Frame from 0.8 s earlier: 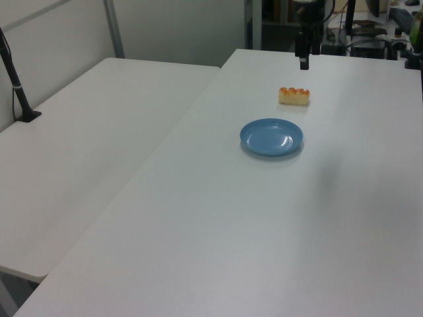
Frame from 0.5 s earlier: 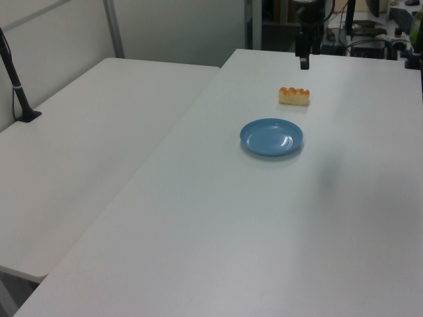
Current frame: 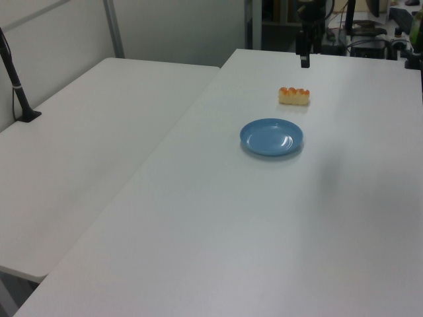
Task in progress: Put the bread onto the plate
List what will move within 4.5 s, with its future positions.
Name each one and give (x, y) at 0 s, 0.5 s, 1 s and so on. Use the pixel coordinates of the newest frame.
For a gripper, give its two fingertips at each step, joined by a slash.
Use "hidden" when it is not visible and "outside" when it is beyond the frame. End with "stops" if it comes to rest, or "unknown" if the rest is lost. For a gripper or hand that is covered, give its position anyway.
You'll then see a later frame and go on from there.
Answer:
bread loaf: (294, 96) (294, 96) (294, 96) (294, 96) (289, 92) (271, 103) (265, 120) (271, 133) (274, 137) (274, 137)
gripper: (317, 53)/(306, 67) (321, 42)/(311, 55) (312, 68)/(302, 82) (301, 89)/(293, 103) (294, 95)/(291, 100) (274, 102)/(271, 107) (267, 129)/(264, 137) (275, 120)/(270, 135) (285, 102)/(274, 119) unknown

